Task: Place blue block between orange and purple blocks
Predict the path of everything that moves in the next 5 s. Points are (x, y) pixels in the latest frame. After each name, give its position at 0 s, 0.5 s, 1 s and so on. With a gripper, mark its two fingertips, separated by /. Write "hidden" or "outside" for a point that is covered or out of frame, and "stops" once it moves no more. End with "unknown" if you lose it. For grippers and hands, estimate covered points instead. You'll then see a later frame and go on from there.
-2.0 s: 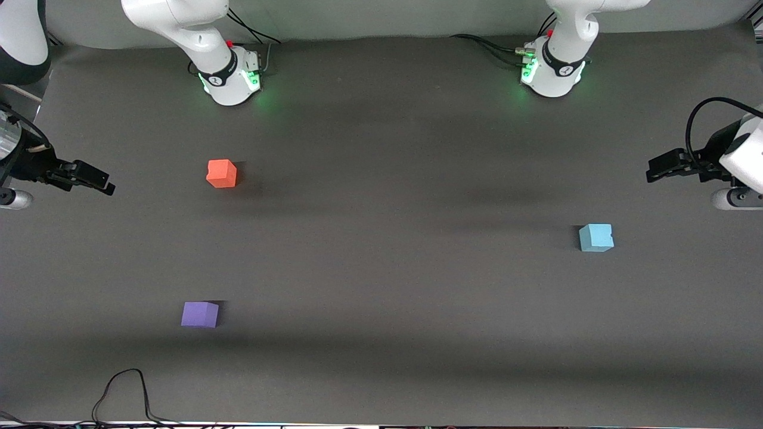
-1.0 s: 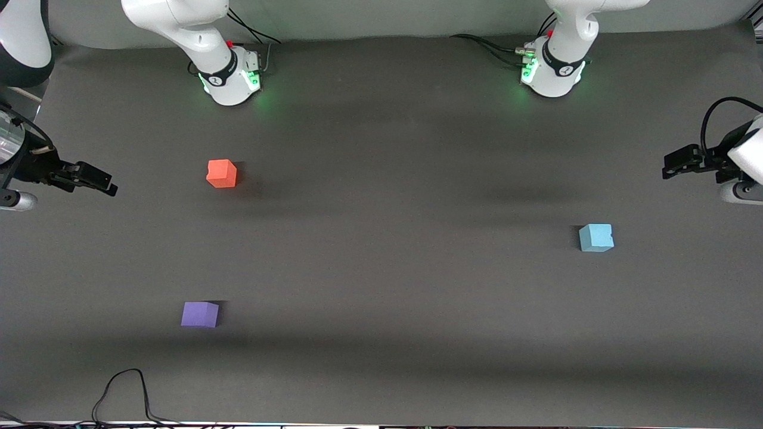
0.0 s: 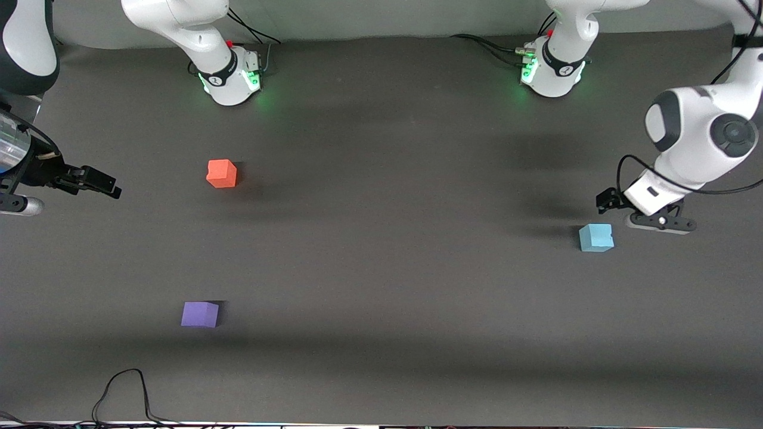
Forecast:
light blue block: (596, 237) (596, 237) (597, 238) (586, 239) (522, 227) (458, 216) (396, 203) hidden hidden (360, 210) (360, 210)
robot's left gripper: (602, 211)/(639, 215) (586, 231)/(620, 236) (585, 239)/(613, 243) (592, 244)/(612, 246) (570, 237)/(593, 238) (439, 216)/(461, 213) (362, 205)/(380, 203) (349, 210)/(366, 209) (345, 213)/(375, 211) (407, 233)/(444, 229) (552, 246)/(593, 245)
robot's right gripper: (80, 191)/(118, 194) (80, 191)/(118, 195) (80, 191)/(118, 195) (83, 193)/(121, 197) (83, 193)/(121, 197) (83, 193)/(121, 197) (83, 193)/(121, 197) (86, 194)/(123, 197) (116, 193)/(154, 195) (191, 182)/(231, 184) (312, 191)/(350, 189)

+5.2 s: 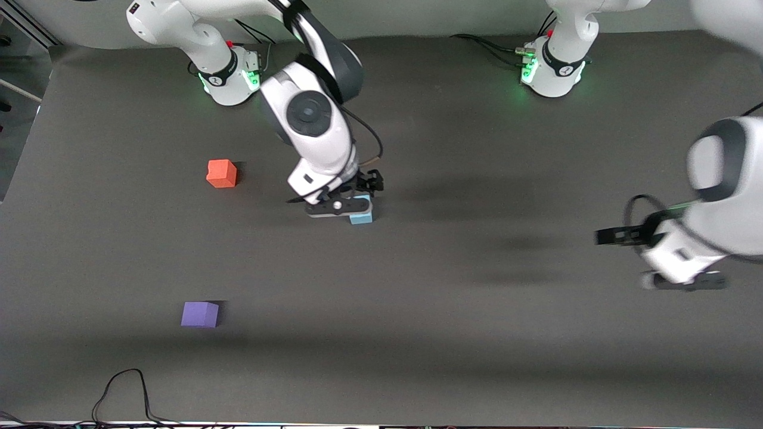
light blue block: (360, 210) (360, 210) (360, 210) (358, 211) (337, 218) (252, 226) (204, 234) (212, 241) stops
robot's left gripper: (599, 239)/(641, 239) (659, 203)/(707, 202) (664, 184)/(714, 183) (660, 170)/(712, 169) (657, 170)/(708, 170) stops
robot's right gripper: (333, 196)/(370, 194) (338, 207)/(371, 205) (342, 204)/(373, 202) (345, 205)/(371, 204) (331, 213)/(350, 213) (220, 220)/(239, 220) (192, 229)/(210, 229) (202, 237)/(219, 236) (202, 238)/(219, 238) (194, 238)/(223, 237) (189, 242)/(218, 240)

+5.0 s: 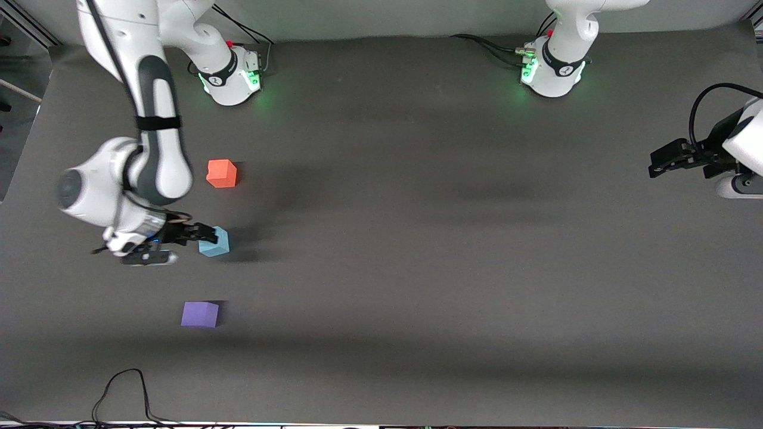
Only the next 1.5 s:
robot's right gripper: (187, 242)/(216, 240) (135, 237)/(166, 233) (108, 207)/(146, 203) (105, 186)/(144, 181)

